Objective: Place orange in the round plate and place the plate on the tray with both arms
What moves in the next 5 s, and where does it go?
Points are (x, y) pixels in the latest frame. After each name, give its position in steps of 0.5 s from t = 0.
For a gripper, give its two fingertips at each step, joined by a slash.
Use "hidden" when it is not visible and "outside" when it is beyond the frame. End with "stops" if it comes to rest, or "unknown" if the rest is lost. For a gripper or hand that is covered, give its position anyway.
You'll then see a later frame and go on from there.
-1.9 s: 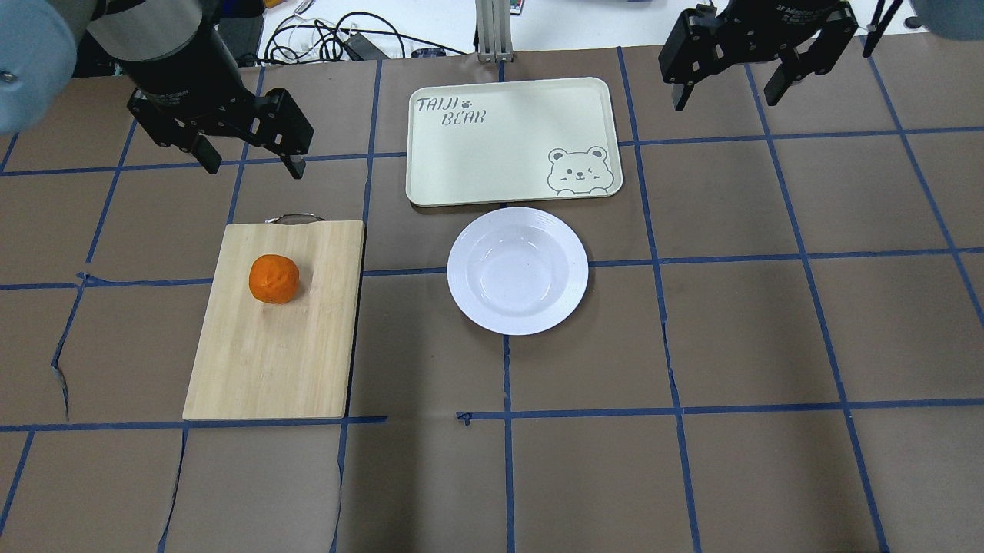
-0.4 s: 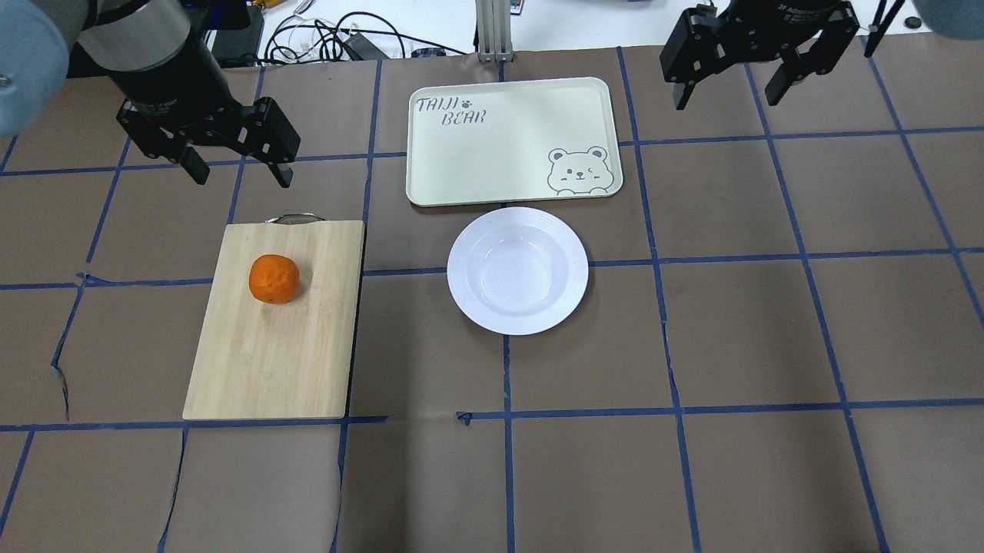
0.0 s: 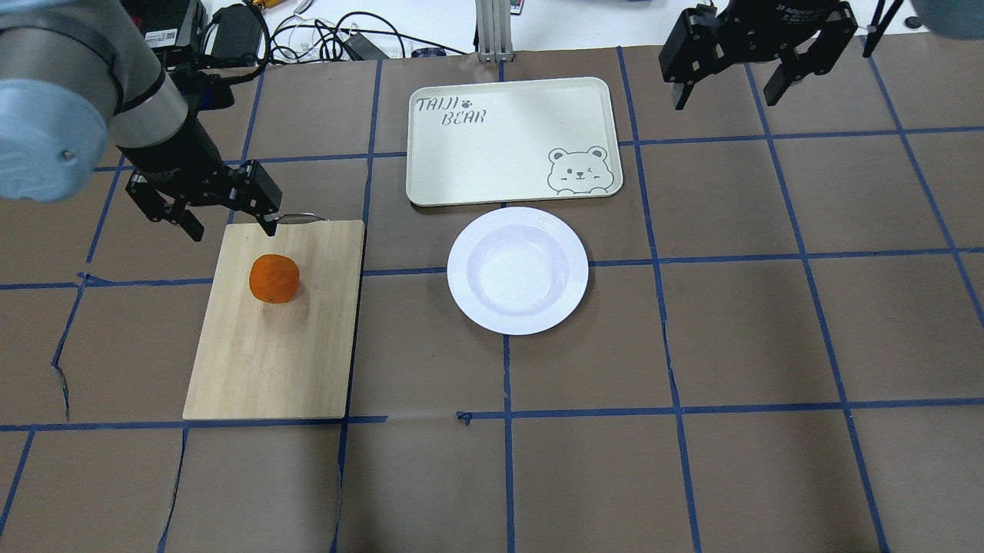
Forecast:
orange: (274, 278) (274, 278) (275, 279) (290, 266) (338, 257) (413, 270) (489, 282) (511, 285) stops
robot's left gripper: (204, 237)/(271, 231) (238, 269)/(294, 267) (253, 274)/(302, 277) (258, 261)/(299, 265) (336, 238)/(378, 235) (457, 250)/(499, 240) (488, 279)/(529, 270) (470, 254)/(522, 242) (386, 204)/(448, 193) (288, 174)/(363, 164) (264, 179)/(343, 170)
robot's right gripper: (679, 103)/(763, 101) (678, 104)/(762, 101) (678, 104)/(762, 101) (677, 104)/(761, 102) (678, 104)/(761, 102) (679, 105)/(762, 102) (678, 105)/(762, 102) (681, 103)/(764, 101) (660, 105)/(734, 114) (604, 159)/(661, 175) (576, 214)/(621, 232)

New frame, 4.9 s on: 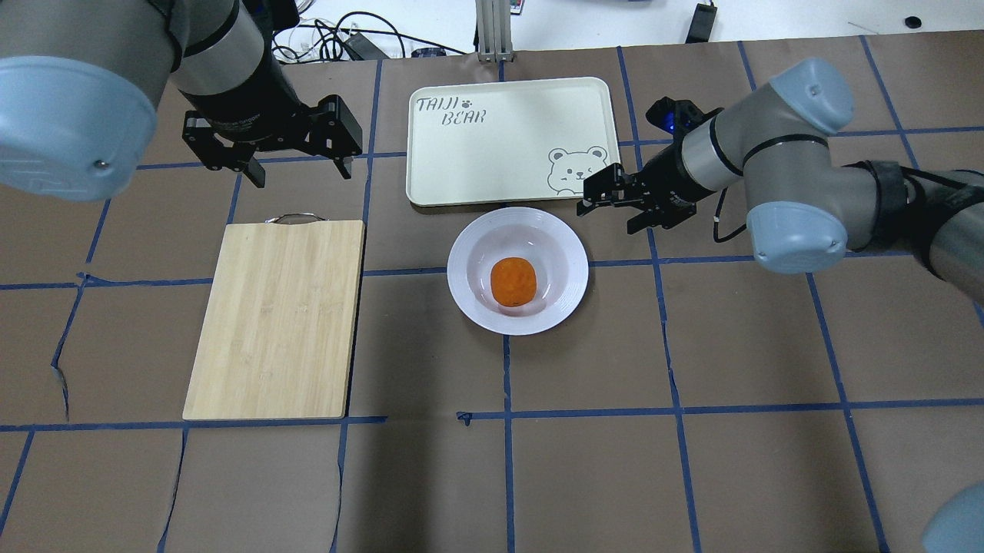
orange: (514, 281) (514, 281) (514, 281) (514, 281) (514, 281) (514, 281) (505, 282) (495, 271) (495, 244) (495, 217) (494, 176)
white round plate: (517, 270) (517, 270) (517, 270) (517, 270) (517, 270) (517, 270) (514, 270) (511, 261) (512, 244) (513, 227) (516, 185)
robot's right gripper: (580, 209)/(626, 226) (561, 238)/(602, 258) (547, 249)/(586, 271) (539, 256)/(579, 277) (537, 259)/(575, 278) (539, 262)/(569, 277) (545, 267)/(564, 276) (549, 268)/(560, 273) (553, 268)/(556, 270) (553, 256)/(557, 258) (559, 191)/(562, 193)

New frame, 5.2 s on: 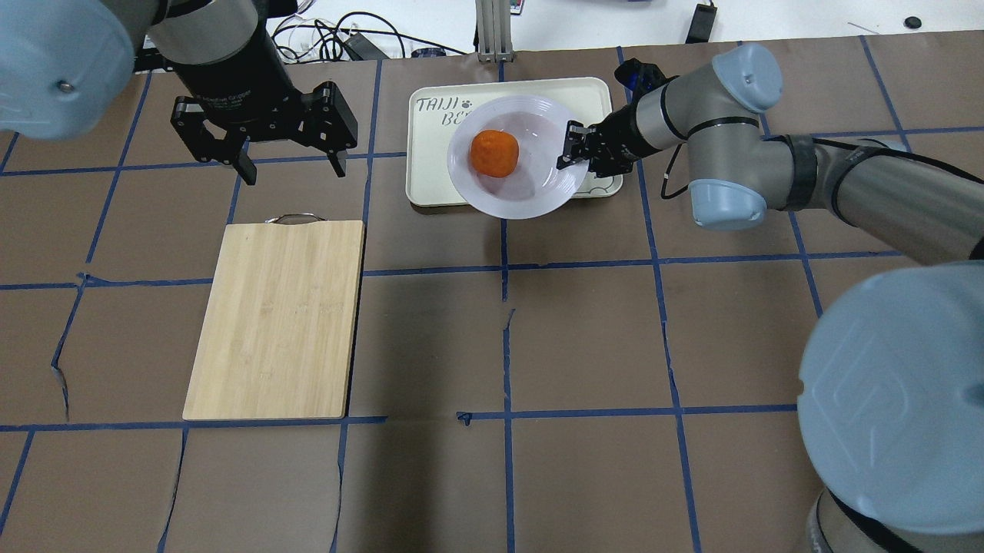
orange: (494, 154) (496, 131) (497, 130) (497, 132) (495, 132) (504, 129) stops
white round plate: (518, 157) (517, 137) stops
robot's right gripper: (559, 163)/(563, 165) (557, 140)/(560, 142) (555, 140)/(558, 142) (554, 136)/(561, 140) (558, 115)/(584, 129) (584, 82)/(629, 98) (657, 47)/(724, 53) (694, 112)/(779, 108) (687, 145)/(774, 133) (667, 145)/(752, 134) (670, 136)/(754, 128)

